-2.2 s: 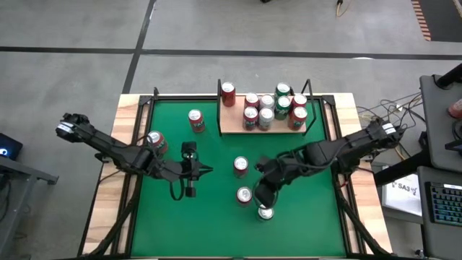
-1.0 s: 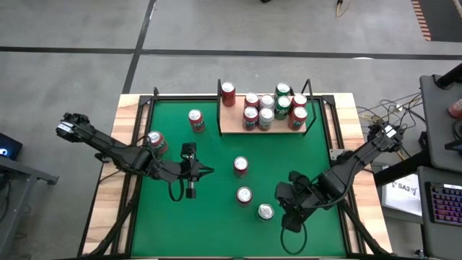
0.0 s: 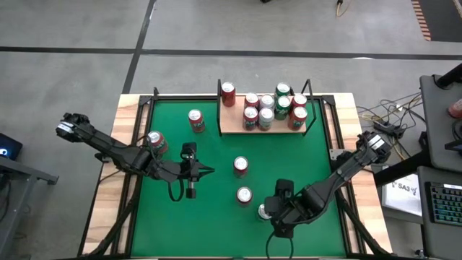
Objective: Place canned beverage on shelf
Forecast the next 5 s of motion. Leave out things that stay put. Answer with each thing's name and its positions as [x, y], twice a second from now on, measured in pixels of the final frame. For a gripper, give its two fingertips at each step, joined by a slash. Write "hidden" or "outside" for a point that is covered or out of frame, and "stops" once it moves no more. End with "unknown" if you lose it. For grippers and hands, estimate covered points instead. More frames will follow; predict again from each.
green soda can: [265, 213] [266, 212] [266, 212] [271, 199] [275, 185] [276, 183] stops
robot's left gripper: [214, 170]/[214, 170] [215, 170]/[215, 170] [215, 170]/[215, 170] [218, 171]/[218, 172] [241, 184]/[241, 184] [258, 181]/[257, 193] [271, 175]/[270, 194] [273, 175]/[273, 194] stops
robot's right gripper: [273, 220]/[273, 199] [266, 221]/[269, 201] [266, 216]/[267, 201] [272, 206]/[273, 191] [282, 192]/[282, 177] [285, 190]/[283, 174] [285, 190]/[283, 174] [284, 189]/[282, 174] [280, 190]/[277, 175] [277, 188]/[275, 173] [277, 187]/[275, 172]

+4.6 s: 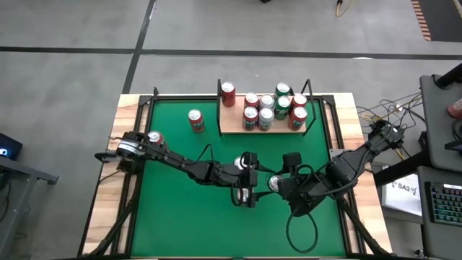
green soda can: [274, 182] [273, 181] [272, 181] [272, 174] [269, 167] [269, 164] [275, 158] [280, 145] [282, 133] [284, 127] [285, 125]
robot's left gripper: [275, 176]/[275, 194] [275, 173]/[275, 196] [277, 173]/[277, 193] [272, 163]/[276, 179] [269, 158]/[275, 173] [269, 158]/[275, 174] [267, 160]/[272, 181] [252, 152]/[256, 173] [221, 138]/[227, 160] [211, 131]/[217, 153] [209, 126]/[217, 148]
robot's right gripper: [277, 188]/[275, 173] [277, 187]/[275, 172] [275, 188]/[274, 173] [275, 189]/[275, 168] [272, 179]/[276, 158] [267, 172]/[271, 155] [273, 168]/[277, 153] [280, 148]/[282, 133] [280, 139]/[282, 125] [281, 133]/[284, 120] [281, 130]/[284, 118]

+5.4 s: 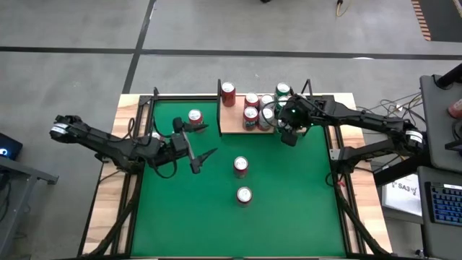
robot's left gripper: [209, 125]/[217, 146] [208, 124]/[217, 145] [207, 124]/[217, 144] [206, 122]/[216, 142] [205, 121]/[216, 141] [206, 123]/[216, 143] [208, 127]/[217, 147] [210, 132]/[218, 152] [211, 133]/[219, 154] [213, 135]/[220, 155] [214, 128]/[222, 148]
robot's right gripper: [279, 130]/[283, 118] [278, 126]/[283, 115] [277, 126]/[281, 115] [277, 127]/[282, 113] [277, 123]/[284, 108] [275, 115]/[283, 98] [268, 122]/[277, 104] [257, 143]/[265, 125] [253, 147]/[262, 130] [253, 151]/[261, 135] [253, 154]/[260, 137]

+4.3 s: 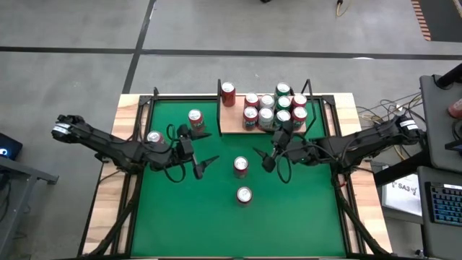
robot's left gripper: [212, 134]/[219, 154] [214, 134]/[222, 154] [211, 114]/[222, 133] [217, 126]/[222, 140] [217, 128]/[221, 139] stops
robot's right gripper: [253, 147]/[262, 131] [253, 153]/[261, 137] [250, 141]/[258, 122] [251, 130]/[254, 123] [263, 112]/[263, 112] [265, 111]/[265, 111] [279, 106]/[279, 106] [283, 102]/[283, 102] stops

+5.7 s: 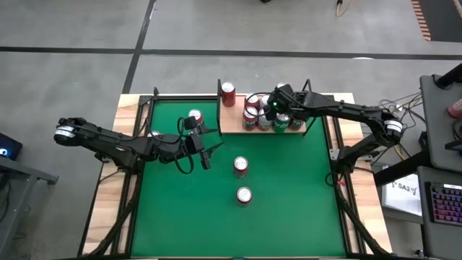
robot's right gripper: [280, 104]/[280, 104] [282, 102]/[282, 102] [284, 91]/[284, 91] [290, 87]/[290, 87] [286, 93]/[286, 93] [283, 96]/[283, 96] [286, 100]/[286, 100] [285, 100]/[285, 100] [287, 98]/[287, 98] [279, 115]/[279, 115] [282, 120]/[282, 120]

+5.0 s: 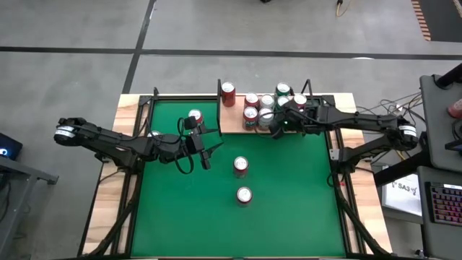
robot's left gripper: [220, 130]/[224, 141] [220, 130]/[224, 141] [220, 130]/[224, 141] [220, 129]/[224, 140] [220, 129]/[224, 140] [220, 129]/[224, 140] [209, 124]/[212, 136] [200, 123]/[201, 134] [194, 111]/[195, 121] [184, 119]/[187, 128] [187, 129]/[190, 139]
robot's right gripper: [282, 120]/[282, 120] [284, 117]/[284, 117] [282, 114]/[282, 114] [285, 117]/[285, 117] [281, 118]/[281, 118] [284, 115]/[284, 115] [273, 125]/[273, 125] [270, 139]/[270, 139] [266, 141]/[266, 141] stops

